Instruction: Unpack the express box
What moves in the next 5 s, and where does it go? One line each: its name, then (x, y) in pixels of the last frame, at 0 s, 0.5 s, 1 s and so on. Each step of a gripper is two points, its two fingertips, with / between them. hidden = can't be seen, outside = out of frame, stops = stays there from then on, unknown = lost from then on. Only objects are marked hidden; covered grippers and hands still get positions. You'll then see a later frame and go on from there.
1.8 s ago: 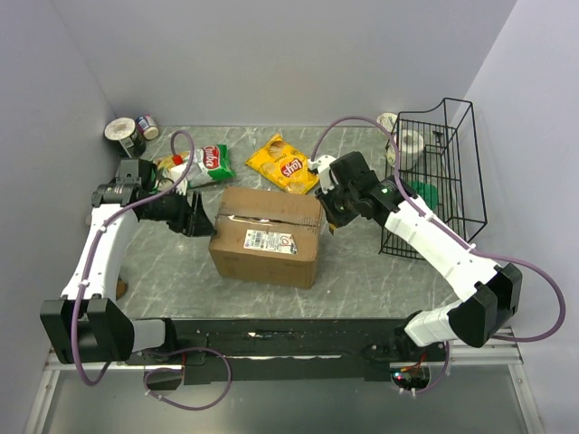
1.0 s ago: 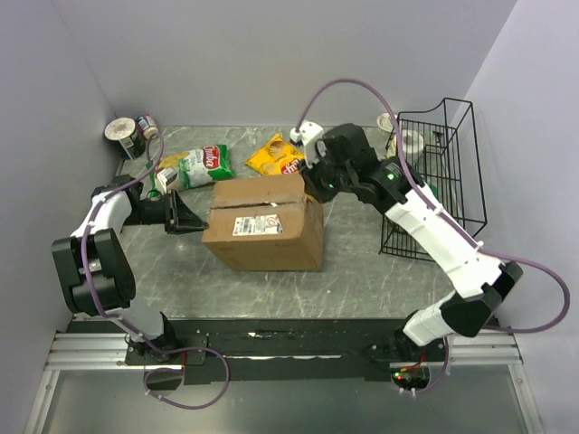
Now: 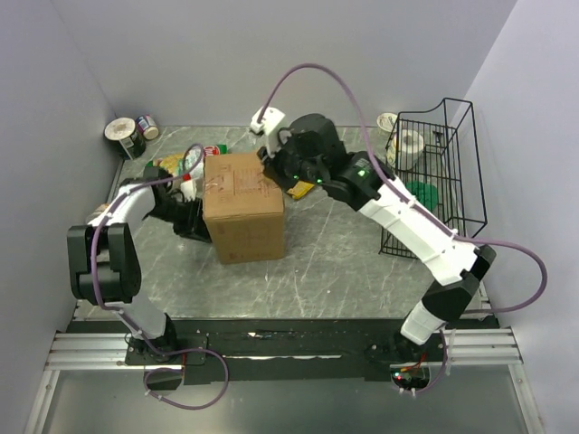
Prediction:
brown cardboard box: (245, 207) (245, 207) (245, 207) (255, 217) stops
yellow utility knife: (271, 179) hidden (302, 246) hidden (310, 215) (284, 170) hidden hidden hidden hidden hidden
robot's left gripper: (209, 238)/(212, 238) (180, 178)/(187, 179) (219, 155)/(225, 157) (221, 181)/(227, 183) (191, 188)/(202, 189) (209, 170)/(218, 173) (215, 181)/(222, 180) stops
robot's right gripper: (265, 171)/(268, 168) (308, 185)/(311, 182) (299, 242)/(300, 239) (294, 227)/(296, 224) (312, 207)/(314, 204) (262, 178)/(264, 173) (220, 204)/(222, 200) (213, 209)/(215, 205) (211, 209)/(213, 204) (211, 213)/(213, 208) (211, 214)/(213, 210)

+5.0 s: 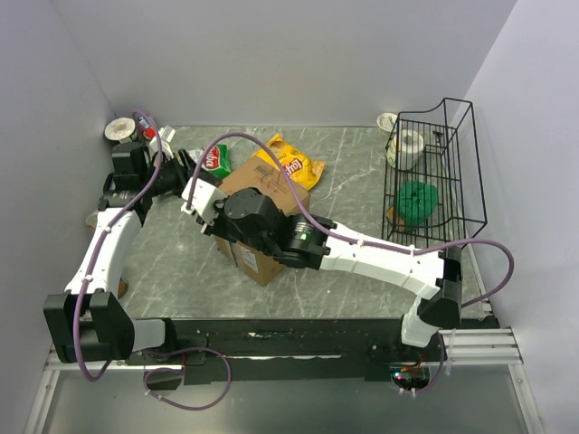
brown cardboard box: (258, 219) (260, 217) (264, 214) (271, 210) (274, 209) (275, 208) (277, 208) (281, 206) (285, 205) stops
yellow utility knife: hidden hidden hidden hidden hidden hidden hidden (276, 207) (283, 207) (289, 211) (304, 207)
robot's left gripper: (212, 183)/(220, 180) (212, 182)/(220, 180) (211, 185)/(218, 183) (206, 168)/(213, 168) (247, 165)/(248, 165) (266, 183)/(266, 183) (269, 185)/(269, 185) (272, 184)/(272, 184) (274, 184)/(274, 184) stops
robot's right gripper: (211, 214)/(213, 210) (213, 213)/(215, 209) (226, 212)/(228, 208) (237, 209)/(239, 205) (247, 209)/(248, 205) (250, 210)/(251, 206) (260, 210)/(260, 206) (268, 209)/(268, 205) (275, 207)/(275, 202) (282, 210)/(281, 206) (296, 204)/(296, 200)

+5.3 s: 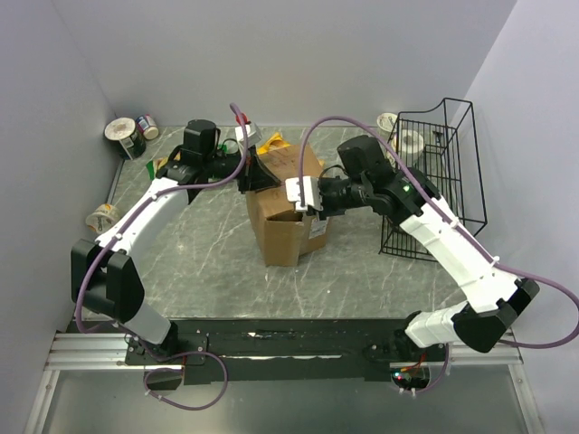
yellow utility knife: (315, 211) (324, 190) (328, 162) (339, 170) (351, 195) hidden hidden (373, 230) stops
robot's left gripper: (280, 185)/(280, 185) (281, 185)/(281, 185) (281, 179)/(282, 182) (266, 140)/(275, 151) (241, 147)/(254, 157) (236, 166)/(250, 176) (237, 169)/(251, 179) (244, 159)/(258, 169) (255, 162)/(268, 174) (249, 169)/(264, 181) (229, 175)/(246, 183)
robot's right gripper: (306, 205)/(305, 200) (318, 193)/(317, 189) (324, 196)/(323, 192) (347, 161)/(349, 157) (353, 187)/(354, 185) (353, 216)/(358, 203) (340, 230)/(352, 201) (315, 211)/(339, 187) (315, 204)/(341, 184) (334, 210)/(348, 200) (330, 204)/(330, 204)

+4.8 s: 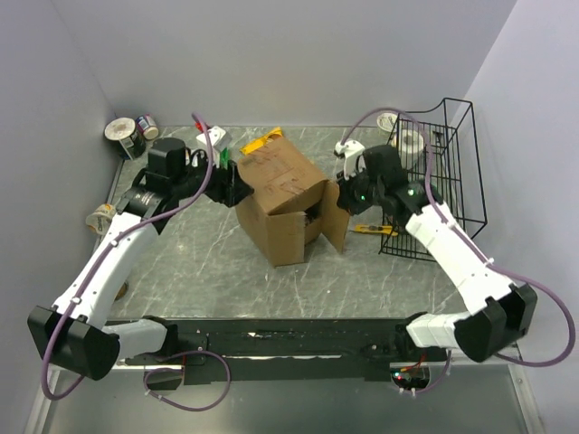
brown cardboard box: (283, 200) (289, 200) (285, 213) (275, 224) (274, 227) (268, 232) (267, 229) (270, 222) (273, 216) (280, 211) (285, 213)
blue and green sponge pack: hidden (283, 203) (273, 215) hidden hidden hidden hidden hidden hidden (261, 225) (264, 227)
silver and purple striped scrub pad: hidden hidden hidden hidden hidden (264, 231) hidden hidden hidden (295, 218) (300, 220)
robot's left gripper: (235, 177)/(252, 188) (215, 139)/(237, 152) (224, 141)/(248, 159) (252, 175)/(274, 196) (247, 185)/(266, 213) (244, 188)/(244, 188) (236, 178)/(236, 178) stops
robot's right gripper: (339, 203)/(339, 203) (318, 191)/(318, 191) (328, 198)/(328, 198) (326, 217)/(326, 217) (327, 217)/(327, 217) (333, 209)/(335, 213) (320, 157)/(327, 150) (285, 202)/(285, 202) (267, 220)/(267, 220) (256, 296)/(255, 283) (267, 263)/(268, 251)

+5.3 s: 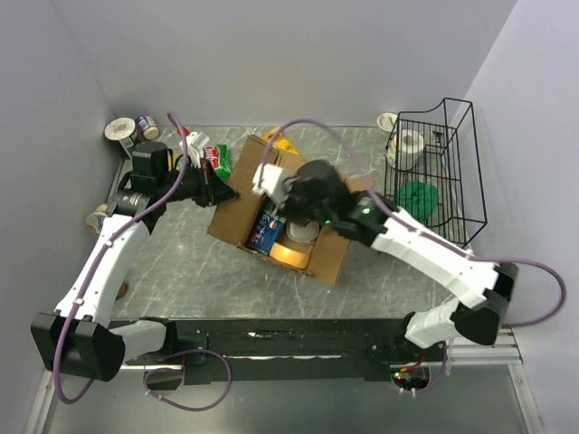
brown cardboard box: (288, 217) (290, 223) (292, 224) (290, 221) (269, 213) (268, 215) (266, 214) (266, 217) (267, 221) stops
blue and green sponge pack: (267, 230) (272, 237) (278, 232) (288, 215) (344, 208) (378, 285) (391, 309) stops
silver and purple striped scrub pad: (305, 222) (310, 235) (309, 236) (304, 229) (279, 217) (279, 217) (277, 221) hidden hidden (267, 220) hidden
round orange-gold tin: (289, 256) hidden hidden (292, 264) (275, 253) (272, 255) (271, 255) hidden hidden hidden hidden
robot's left gripper: (239, 194)/(239, 194) (243, 205)/(243, 205) (242, 205)/(242, 205) (240, 205)/(240, 205) (211, 206)/(211, 206) (209, 211)/(209, 211) (210, 210)/(210, 210) (209, 217)/(209, 217) (210, 218)/(210, 218) (210, 218)/(210, 218) (211, 222)/(211, 222)
robot's right gripper: (279, 211)/(283, 201) (280, 239)/(289, 222) (281, 233)/(281, 233) (291, 192)/(291, 192) (363, 190)/(363, 190) (353, 236)/(362, 227) (294, 209)/(302, 194) (265, 238)/(278, 216) (275, 235)/(280, 227) (271, 206)/(271, 206) (266, 209)/(270, 202)

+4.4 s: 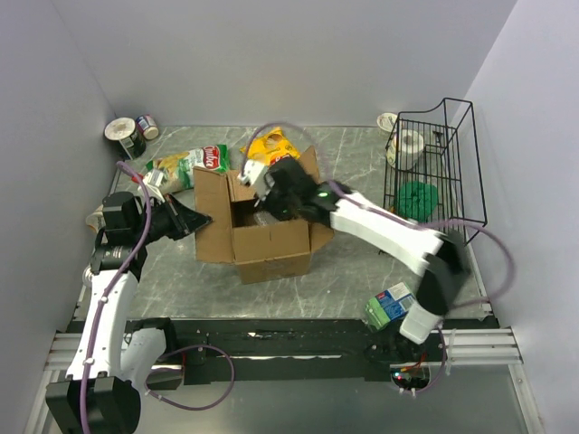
brown cardboard box: (268, 222) (268, 222) (270, 224) (272, 219) (272, 207) (268, 208) (269, 211) (270, 211) (271, 213) (273, 216) (277, 238)
silver and purple striped scrub pad: (267, 220) hidden (283, 227) hidden hidden hidden hidden (333, 165) (344, 206) (354, 244) (358, 241)
round orange-gold tin: hidden hidden hidden (288, 254) (287, 247) (288, 240) hidden hidden hidden (287, 259) (285, 274)
robot's left gripper: (210, 218)/(210, 218) (211, 222)/(211, 222) (214, 225)/(214, 225) (214, 222)/(214, 222) (214, 218)/(214, 218) (214, 215)/(214, 215) (215, 217)/(215, 217) (214, 216)/(214, 216) (214, 217)/(214, 217) (215, 222)/(215, 222) (218, 239)/(218, 239)
robot's right gripper: (271, 210)/(271, 210) (268, 205)/(272, 199) (274, 281)/(276, 265) (272, 220)/(280, 208) (265, 234)/(281, 211) (274, 227)/(283, 214) (276, 204)/(276, 204) (335, 178)/(335, 178) (357, 236)/(371, 227) (318, 201)/(330, 183) (299, 280)/(298, 261)

